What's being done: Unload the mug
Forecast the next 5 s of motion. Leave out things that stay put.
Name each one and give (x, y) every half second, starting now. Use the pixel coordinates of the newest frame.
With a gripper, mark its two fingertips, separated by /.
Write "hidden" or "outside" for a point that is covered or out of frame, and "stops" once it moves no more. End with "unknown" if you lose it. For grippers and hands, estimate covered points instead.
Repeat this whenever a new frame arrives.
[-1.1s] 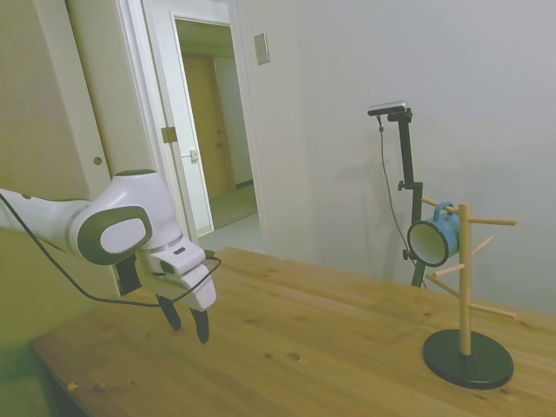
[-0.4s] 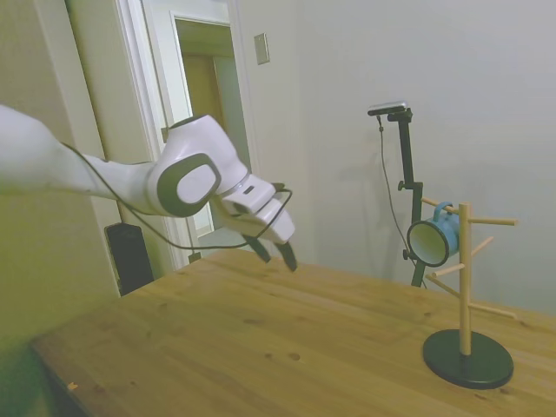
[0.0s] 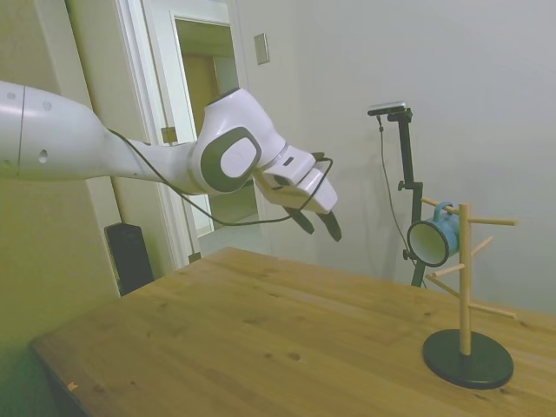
blue enamel mug: (434, 238) (434, 238) (434, 238) (434, 238) (434, 239) (434, 239) (434, 238) (435, 236) (428, 231) (406, 221) (342, 254)
gripper: (341, 234)/(316, 228) (365, 231)/(339, 224) (400, 231)/(374, 222) (414, 233)/(388, 224) (441, 238)/(412, 228) (446, 240)/(417, 231) (435, 238)/(418, 232) (424, 234)/(417, 232) (414, 230)/(414, 230) (400, 214)/(400, 214) (349, 225)/(349, 225)

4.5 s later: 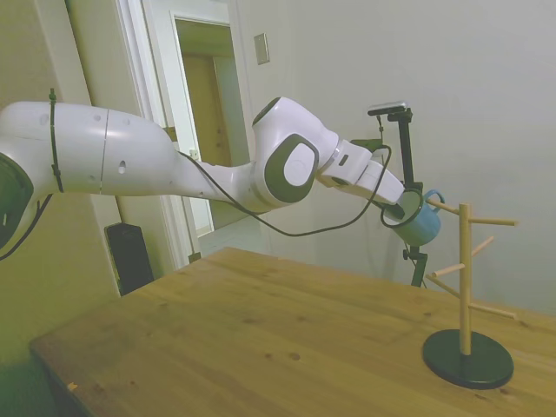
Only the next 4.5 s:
blue enamel mug: (413, 218) (348, 251) (284, 284) (252, 315) (253, 335) (256, 341) stops
gripper: (401, 214)/(401, 214) (359, 222)/(359, 222) (273, 269)/(273, 269) (236, 316)/(236, 316) (243, 330)/(243, 330) (246, 335)/(246, 335) (247, 336)/(247, 336) (248, 336)/(248, 336) (255, 328)/(248, 324) (265, 295)/(247, 288)

